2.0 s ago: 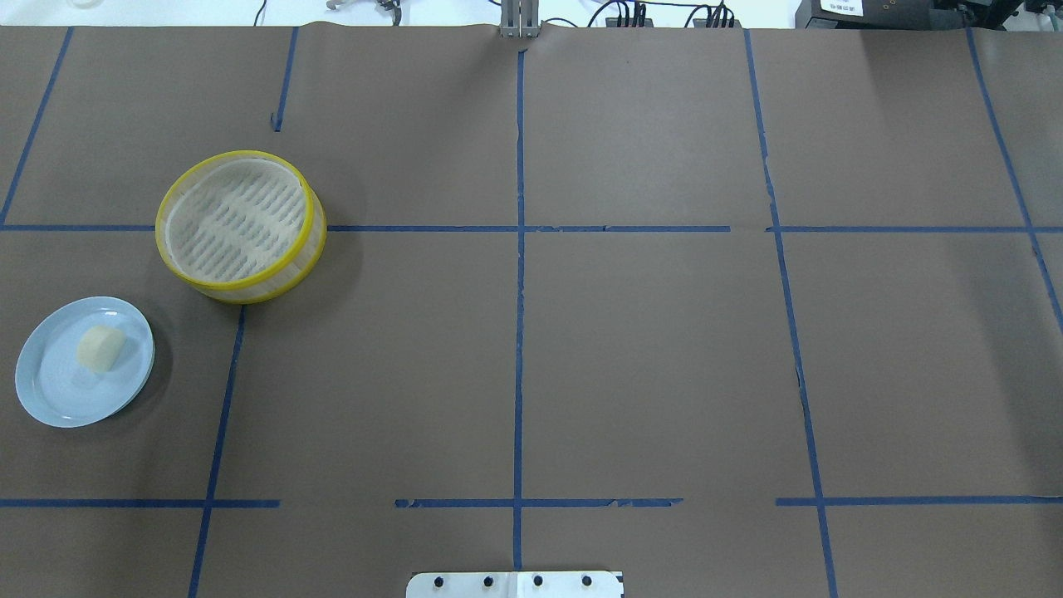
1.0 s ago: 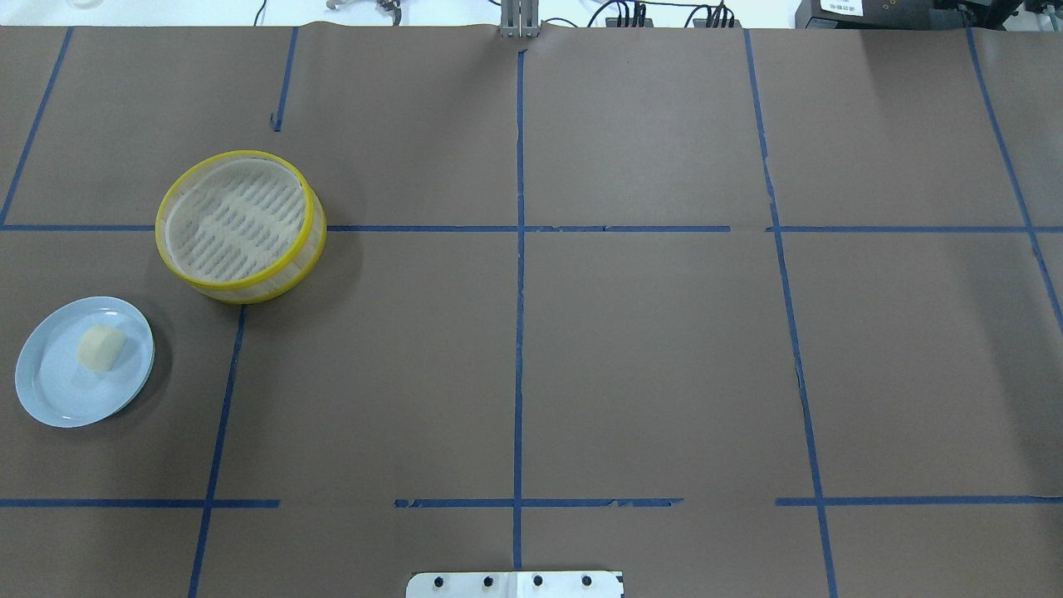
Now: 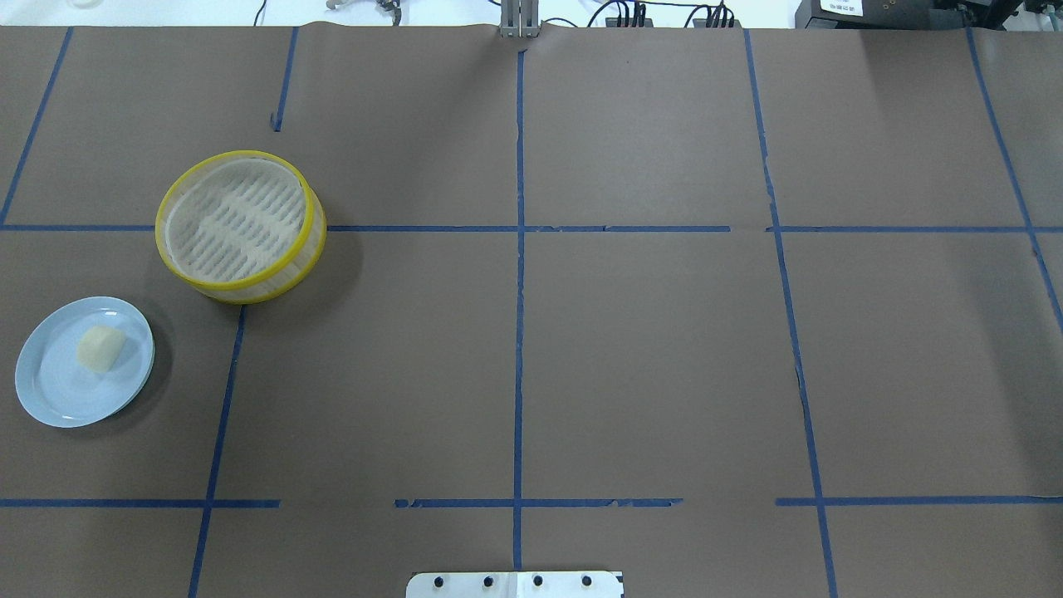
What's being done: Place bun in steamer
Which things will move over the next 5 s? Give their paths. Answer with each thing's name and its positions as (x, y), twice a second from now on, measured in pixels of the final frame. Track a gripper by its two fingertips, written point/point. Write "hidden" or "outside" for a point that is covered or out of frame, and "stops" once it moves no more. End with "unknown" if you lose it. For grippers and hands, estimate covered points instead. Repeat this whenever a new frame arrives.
white bun: (100, 349) (100, 349) (100, 349) (100, 349) (100, 349) (80, 340) (60, 331) (48, 316) (82, 257) (117, 198) (164, 167)
robot's left gripper: outside (7, 326)/(69, 333) (54, 335)/(113, 341) (61, 344)/(119, 351) (70, 353)/(121, 360) (92, 356)/(109, 358) (91, 357)/(96, 358) (33, 332)/(38, 333) (9, 246)/(16, 248) (76, 171)/(86, 174) (174, 181)/(183, 183)

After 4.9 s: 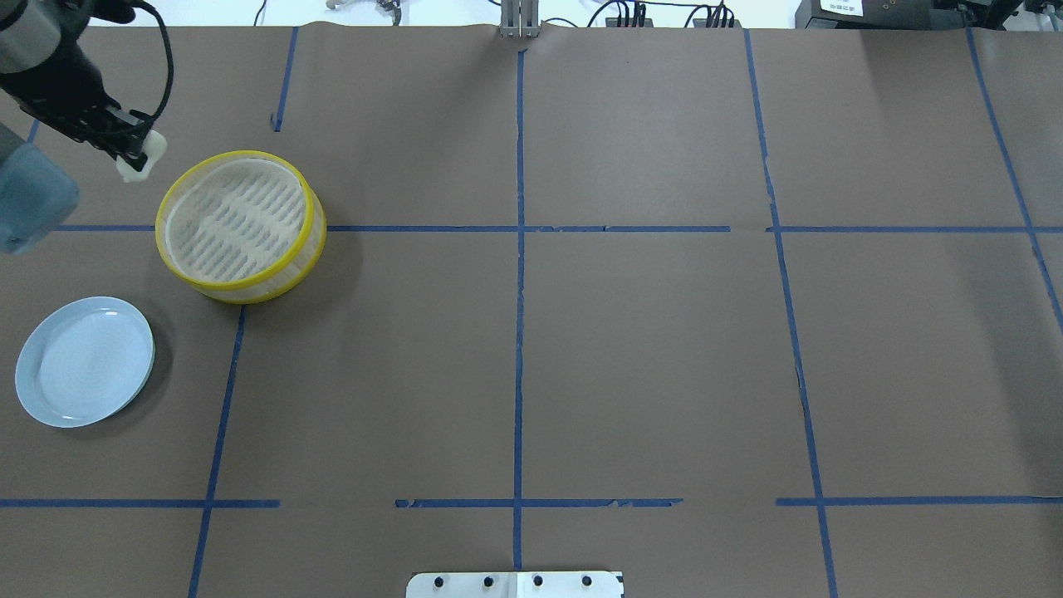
white bun: (141, 156) (213, 193) (231, 214) (237, 223) stops
robot's left gripper: (151, 171)/(160, 173) (202, 198)/(212, 200) (223, 223)/(235, 226) (224, 228)/(242, 233) (204, 217)/(259, 233) (161, 176)/(220, 194) outside/(45, 154) outside outside outside outside

